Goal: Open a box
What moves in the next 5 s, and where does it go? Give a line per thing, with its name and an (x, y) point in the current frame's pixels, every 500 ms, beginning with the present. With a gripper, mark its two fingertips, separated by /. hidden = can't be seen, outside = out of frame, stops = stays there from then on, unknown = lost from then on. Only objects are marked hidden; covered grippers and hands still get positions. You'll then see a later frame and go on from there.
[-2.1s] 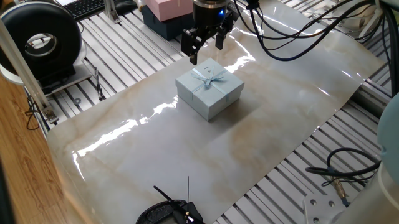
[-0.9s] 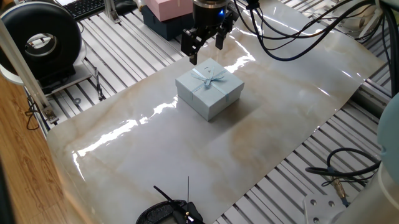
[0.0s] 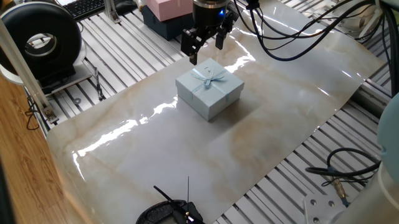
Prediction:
gripper: (194, 62)/(217, 49) (204, 57)/(204, 57) (195, 45)/(196, 45) (201, 51)/(202, 50) (200, 60)/(200, 60) (195, 63)/(197, 62) (187, 70)/(198, 60) (191, 71)/(200, 58) (193, 73)/(200, 61) (212, 70)/(210, 56) (216, 76)/(214, 63)

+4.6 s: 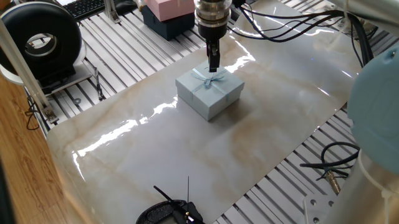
light blue box lid with bow: (209, 84) (209, 84) (209, 84) (209, 84) (209, 84) (209, 84) (209, 82) (209, 78) (206, 78) (200, 78) (192, 82)
gripper: (212, 71)/(211, 57) (216, 76)/(214, 64) (217, 81)/(215, 69) (213, 83)/(211, 73) (211, 87)/(210, 77) (211, 82)/(210, 82) (208, 79)/(208, 78) (212, 74)/(212, 74) (209, 72)/(209, 71) (201, 74)/(201, 74) (191, 78)/(191, 78)

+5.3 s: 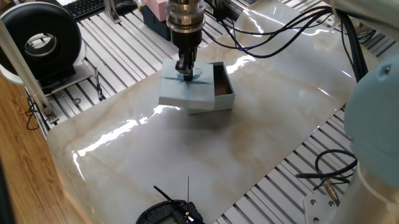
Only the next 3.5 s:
light blue box lid with bow: (187, 84) (181, 85) (175, 90) (171, 95) (165, 92) stops
gripper: (188, 79)/(188, 79) (181, 80)/(181, 80) (175, 83)/(176, 82) (170, 88)/(175, 79) (176, 84)/(180, 75) (184, 73)/(184, 73) (194, 61)/(194, 61) (200, 53)/(200, 53)

